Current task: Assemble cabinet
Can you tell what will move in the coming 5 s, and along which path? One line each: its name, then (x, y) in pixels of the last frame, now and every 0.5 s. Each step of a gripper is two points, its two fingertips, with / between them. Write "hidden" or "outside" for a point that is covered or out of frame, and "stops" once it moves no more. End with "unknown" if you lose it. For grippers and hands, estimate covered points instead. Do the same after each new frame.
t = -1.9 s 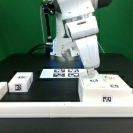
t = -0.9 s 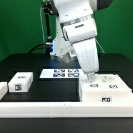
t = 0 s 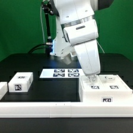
gripper: (93, 82)/(92, 79) (94, 84)/(91, 76) (94, 84)/(91, 76) (90, 68)/(92, 62) (89, 68)/(98, 61) (89, 59)/(107, 55) (91, 61)/(112, 56) (96, 63)/(116, 60) (94, 65)/(115, 61) (86, 70)/(105, 66) (88, 74)/(108, 70)

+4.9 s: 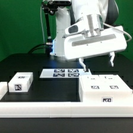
white cabinet door with handle: (93, 82) (93, 82) (93, 82) (93, 82) (93, 82) (93, 82) (92, 81) (91, 81) (91, 81) (90, 79) (87, 74)
white cabinet body with threaded peg: (105, 89) (105, 89) (105, 89) (105, 89) (105, 89) (104, 89) (103, 89) (102, 89) (102, 88) (101, 85) (99, 79)
gripper: (89, 71)/(109, 68) (86, 76)/(106, 72) (83, 77)/(103, 75) (86, 82)/(106, 79) (87, 87)/(107, 84) (91, 86)/(103, 85) (94, 86)/(100, 85) (92, 84)/(99, 83) (93, 85)/(100, 84) (91, 74)/(98, 73) (89, 65)/(96, 64)

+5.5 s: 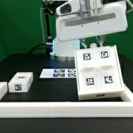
white cabinet door with handle: (88, 69) (88, 69) (90, 69) (92, 72) (94, 76) (95, 79) (95, 82) stops
white cabinet body with threaded peg: (99, 72) (99, 69) (100, 69) (102, 72) (104, 76) (104, 78) (104, 79) stops
gripper: (91, 51)/(98, 50) (92, 53)/(99, 51) (92, 46)/(99, 45) (93, 46)/(101, 44) (99, 51)/(107, 50) (99, 52)/(108, 51) (92, 53)/(116, 49) (92, 53)/(117, 49) (81, 39)/(104, 36) (68, 44)/(90, 41) (53, 50)/(74, 47)

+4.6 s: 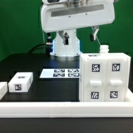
white rectangular cabinet top: (21, 82) (21, 82) (21, 82) (21, 82) (21, 82) (21, 82) (21, 82) (21, 82) (21, 82) (22, 82) (24, 79)
gripper: (69, 44)/(90, 41) (45, 53)/(66, 50) (34, 57)/(55, 53) (23, 70)/(43, 67) (16, 71)/(36, 69) (11, 72)/(30, 71) (12, 78)/(32, 77) (10, 75)/(30, 74) (10, 79)/(29, 77) (13, 83)/(32, 81) (15, 82)/(31, 81)

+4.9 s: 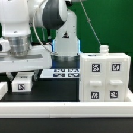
white rectangular cabinet top: (23, 82) (28, 68) (33, 54) (39, 47) (56, 31) (74, 22) (96, 28) (102, 35) (108, 40) (106, 42) (105, 46)
gripper: (15, 82)/(31, 81) (15, 81)/(32, 79) (24, 55)/(41, 53) (31, 48)/(49, 46) (45, 32)/(65, 31) (63, 24)/(84, 23) (83, 28)/(104, 28) (90, 38)/(111, 37) (96, 41)/(117, 40) (94, 42)/(115, 41) (93, 48)/(115, 47)

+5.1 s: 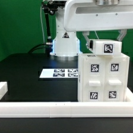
gripper: (93, 48)/(115, 47) (93, 48)/(115, 47) (91, 48)/(117, 47) (92, 47)/(117, 46) (95, 47)/(121, 45) (96, 47)/(118, 46) (96, 47)/(118, 46) (96, 46)/(118, 46) (96, 47)/(113, 47) (100, 47)/(105, 48) (100, 47)/(106, 48)

